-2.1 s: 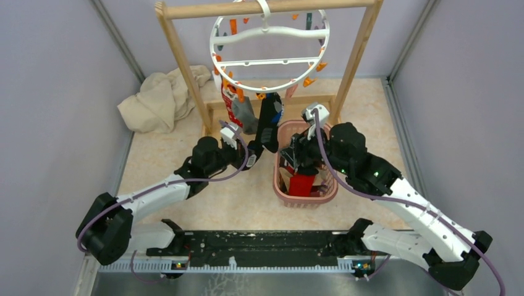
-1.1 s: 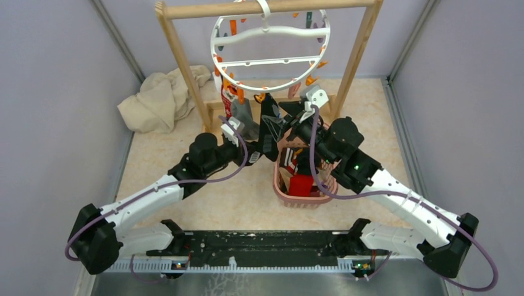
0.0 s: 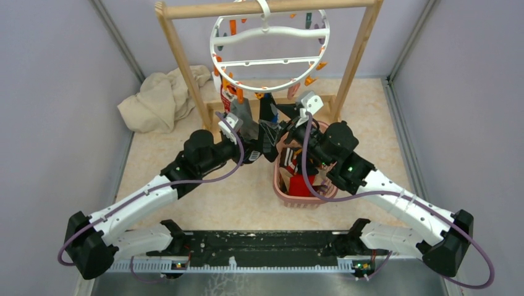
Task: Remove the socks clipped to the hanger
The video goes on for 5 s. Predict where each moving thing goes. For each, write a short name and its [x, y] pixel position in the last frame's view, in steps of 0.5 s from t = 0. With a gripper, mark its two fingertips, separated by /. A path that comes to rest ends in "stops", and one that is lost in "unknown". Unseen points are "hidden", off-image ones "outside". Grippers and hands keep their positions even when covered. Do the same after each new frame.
black sock with blue and white marks: [267, 130] [267, 130] [267, 130] [267, 131] [267, 132] [267, 133] [269, 134] [271, 135] [272, 137] [269, 146] [264, 151]
robot's left gripper: [258, 144]/[258, 144] [259, 143]/[259, 143] [259, 144]/[259, 144] [258, 145]/[258, 145] [259, 144]/[259, 144] [259, 145]/[259, 145] [261, 147]/[261, 147] [263, 149]/[263, 149] [265, 151]/[265, 151] stops
robot's right gripper: [259, 119]/[275, 105] [260, 119]/[276, 105] [257, 117]/[274, 103] [257, 113]/[277, 98] [253, 109]/[274, 94] [249, 104]/[270, 89] [250, 99]/[271, 86] [249, 98]/[268, 86] [248, 94]/[265, 84] [255, 88]/[257, 87] [252, 90]/[260, 86]

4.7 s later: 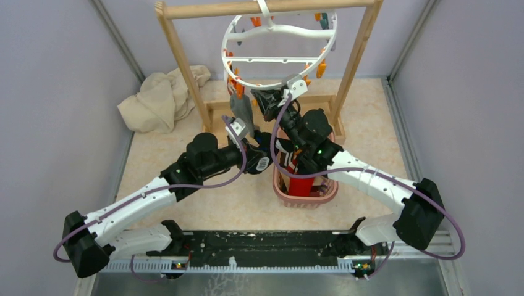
black sock with blue and white marks: [267, 150] [263, 151] [264, 150] [286, 140] [305, 145] [308, 155] [305, 161] stops
grey sock: [242, 112] [246, 112] [242, 119] [241, 117] [235, 114] [233, 114] [231, 113] [230, 111] [230, 109] stops
red patterned sock: [235, 96] [229, 100] [230, 105] [229, 103] [226, 102] [226, 101] [225, 101] [225, 98] [226, 95] [225, 92] [226, 89]
white round clip hanger: [279, 47] [274, 50] stops
robot's left gripper: [266, 153]/[266, 153] [266, 153]/[266, 153] [269, 142]/[269, 142] [291, 131]/[291, 131] [315, 135]/[315, 135] [316, 146]/[319, 150] [300, 156]/[315, 167] [276, 149]/[294, 162] [229, 149]/[251, 156] [203, 156]/[224, 153] [205, 159]/[223, 155]
robot's right gripper: [255, 88]/[256, 87] [250, 95]/[264, 88] [274, 110]/[296, 101] [310, 111]/[334, 108] [329, 114]/[355, 114] [334, 115]/[360, 115] [333, 115]/[359, 115] [323, 116]/[348, 115] [288, 127]/[310, 119] [253, 135]/[270, 124] [234, 128]/[251, 117]

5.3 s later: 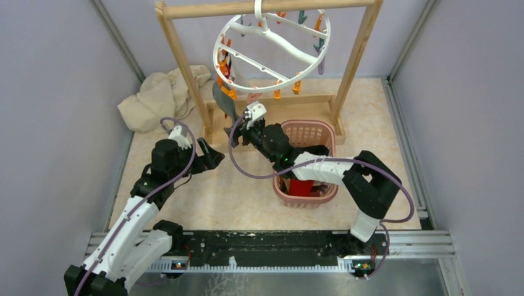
grey sock: [225, 104] [223, 101] [224, 100] [230, 109] [236, 118] [246, 131] [262, 126] [264, 129] stops
red patterned sock: [227, 87] [228, 83] [229, 83] [227, 88] [219, 97] [232, 106] [233, 116] stops
robot's left gripper: [206, 159]/[223, 155] [205, 159]/[223, 155] [204, 159]/[222, 155] [205, 159]/[223, 155] [212, 156]/[227, 155] [219, 154]/[233, 155] [237, 156]/[251, 161] [243, 156]/[257, 162] [248, 155]/[261, 162] [250, 155]/[262, 164] [252, 156]/[262, 167]
robot's right gripper: [224, 128]/[241, 117] [225, 117]/[241, 110] [229, 114]/[230, 113] [237, 122]/[238, 122] [243, 128]/[244, 127] [253, 148]/[254, 147] [272, 138]/[273, 137] [277, 139]/[277, 139] [276, 141]/[277, 140] [274, 141]/[275, 141] [271, 139]/[271, 139]

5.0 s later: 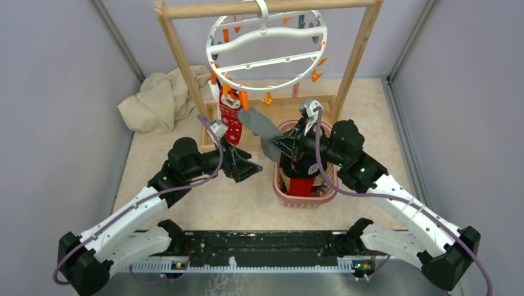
robot's left gripper: [252, 156]/[262, 167] [254, 155]/[262, 169] [257, 158]/[262, 173] [258, 155]/[264, 171] [251, 148]/[260, 163] [247, 133]/[259, 148] [235, 120]/[249, 131] [234, 114]/[248, 126] [234, 104]/[245, 115] [232, 96]/[242, 108] [232, 93]/[238, 105]
robot's right gripper: [271, 139]/[271, 139] [269, 141]/[269, 141] [263, 146]/[263, 146] [259, 153]/[259, 153] [265, 145]/[265, 145] [268, 145]/[268, 144] stops

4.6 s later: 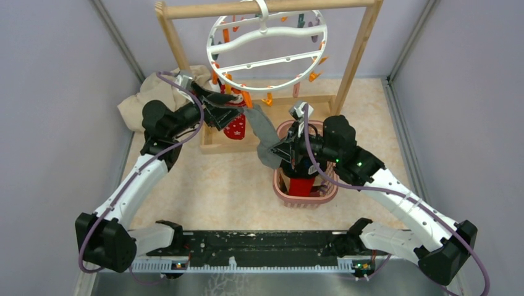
grey sock: [264, 134] [264, 135] [264, 135] [264, 135] [263, 135] [263, 135] [262, 135] [261, 135] [266, 137] [279, 142] [292, 147]
red patterned sock: [234, 114] [237, 110] [235, 110] [237, 109] [240, 108] [237, 110] [236, 110] [235, 111] [237, 111] [242, 112] [247, 112]
robot's left gripper: [232, 96]/[241, 107] [233, 94]/[239, 105] [237, 92]/[242, 103] [243, 91]/[250, 101] [245, 86]/[252, 95] [247, 84]/[254, 93] [246, 85]/[254, 95] [248, 87]/[254, 94] [251, 87]/[253, 89] [252, 88]/[254, 90] [261, 90]/[264, 94]
robot's right gripper: [269, 148]/[269, 148] [269, 149]/[270, 148] [269, 149]/[269, 148] [269, 149]/[269, 148] [268, 149]/[268, 149] [268, 149]/[268, 148] [268, 149]/[268, 149] [267, 149]/[268, 149] [267, 151]/[268, 151] [272, 151]/[272, 151] [291, 142]/[291, 141]

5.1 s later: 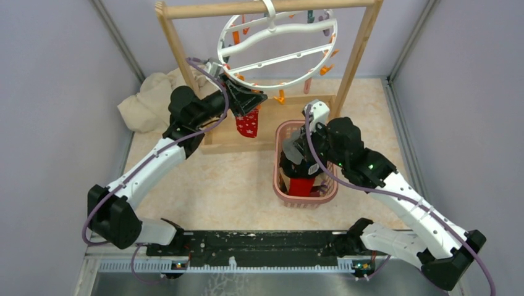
red patterned sock: [247, 112] [248, 118] [242, 115] [249, 120] [239, 114] [240, 109] [238, 106] [236, 103] [233, 101] [232, 97] [228, 96]
robot's left gripper: [262, 90]/[266, 95] [267, 94]/[277, 103] [261, 96]/[273, 106] [255, 100]/[267, 111] [237, 115]/[251, 126] [225, 146]/[242, 151] [219, 148]/[238, 151] [219, 149]/[237, 151] [214, 150]/[233, 152] [211, 151]/[230, 153] [208, 152]/[227, 155]
robot's right gripper: [293, 141]/[294, 141] [300, 140]/[300, 140] [292, 147]/[308, 142] [297, 142]/[316, 137] [304, 133]/[321, 127] [297, 140]/[309, 135] [282, 141]/[290, 137] [266, 143]/[274, 137] [258, 140]/[266, 135] [246, 141]/[254, 135] [235, 128]/[243, 124]

